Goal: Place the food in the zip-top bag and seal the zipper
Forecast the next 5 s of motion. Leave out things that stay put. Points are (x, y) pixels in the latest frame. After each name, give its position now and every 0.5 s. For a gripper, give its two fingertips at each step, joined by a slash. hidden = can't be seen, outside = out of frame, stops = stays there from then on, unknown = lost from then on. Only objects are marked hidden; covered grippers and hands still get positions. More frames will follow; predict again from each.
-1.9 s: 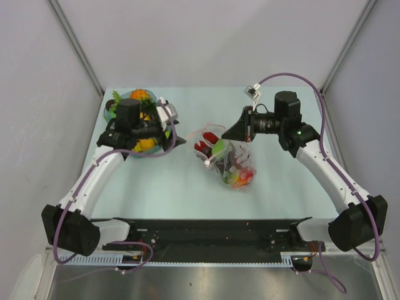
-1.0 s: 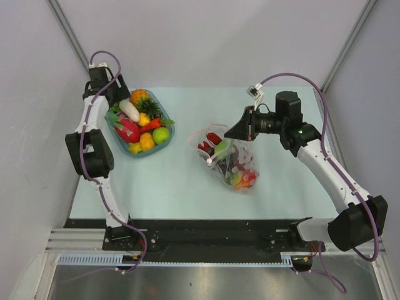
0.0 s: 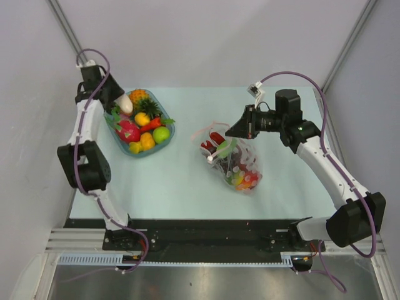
white radish with green leaves: (123, 102) (176, 101) (214, 112) (219, 134) (215, 152) (214, 160) (211, 156) (212, 163) (215, 163) (214, 154) (213, 148)
clear zip-top bag of toy food: (231, 158) (228, 155) (229, 154) (231, 152) (221, 157) (218, 160) (214, 156) (220, 163) (213, 161) (212, 159) (211, 158)
robot's left gripper: (115, 97)/(123, 91) (172, 86)/(184, 88) (209, 110)/(220, 114) (217, 130)/(226, 135) (213, 132)/(229, 140) (198, 139)/(203, 167) (192, 146)/(192, 171) (191, 160)/(190, 169) (199, 169)/(199, 169) (212, 163)/(212, 163) (213, 159)/(213, 159)
robot's right gripper: (226, 133)/(226, 133) (224, 127)/(224, 127) (223, 123)/(223, 123) (223, 121)/(223, 121) (218, 127)/(218, 127) (217, 130)/(217, 130) (215, 131)/(215, 131) (212, 141)/(212, 141) (206, 140)/(206, 140) (219, 137)/(224, 125) (234, 166)/(238, 146)

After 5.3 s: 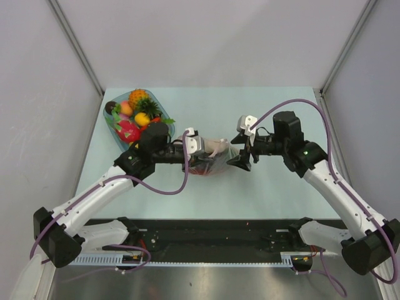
white radish with green leaves: (213, 147) (212, 150) (212, 152) (213, 154) (214, 155) (217, 154) (228, 149) (236, 143) (239, 131) (236, 127) (233, 153)
clear zip-top bag of toy food: (211, 157) (209, 159) (209, 161) (207, 164) (209, 164) (213, 162) (229, 159) (233, 154) (235, 143) (229, 136) (224, 151)
robot's left gripper: (213, 159)/(213, 159) (212, 163)/(212, 163) (208, 154)/(209, 161) (220, 133)/(222, 149) (226, 144)/(226, 148) (220, 143)/(221, 145) (208, 144)/(208, 145) (193, 143)/(193, 145) (189, 137)/(190, 138) (194, 103)/(195, 105) (194, 182)/(194, 184)
robot's right gripper: (227, 162)/(230, 143) (220, 159)/(223, 143) (220, 152)/(220, 152) (220, 151)/(220, 151) (220, 151)/(220, 151) (225, 147)/(225, 147) (233, 141)/(233, 141) (247, 133)/(247, 133) (252, 127)/(252, 127) (250, 103)/(250, 103) (244, 180)/(244, 179)

